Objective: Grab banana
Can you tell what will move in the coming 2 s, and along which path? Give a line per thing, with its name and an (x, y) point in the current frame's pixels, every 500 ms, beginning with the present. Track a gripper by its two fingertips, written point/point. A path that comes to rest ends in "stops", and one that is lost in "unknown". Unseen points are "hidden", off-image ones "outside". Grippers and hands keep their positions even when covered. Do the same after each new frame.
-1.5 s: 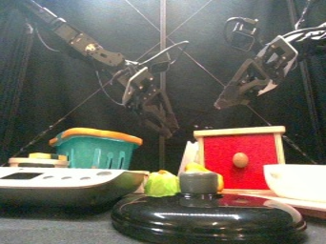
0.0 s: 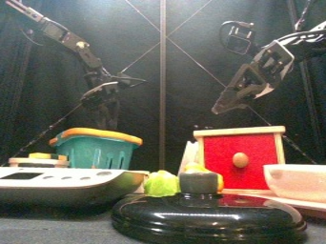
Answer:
left gripper: (103, 146)/(114, 142) (100, 158)/(113, 154) (96, 170)/(112, 166) (96, 177)/(115, 173) (97, 179)/(117, 175)

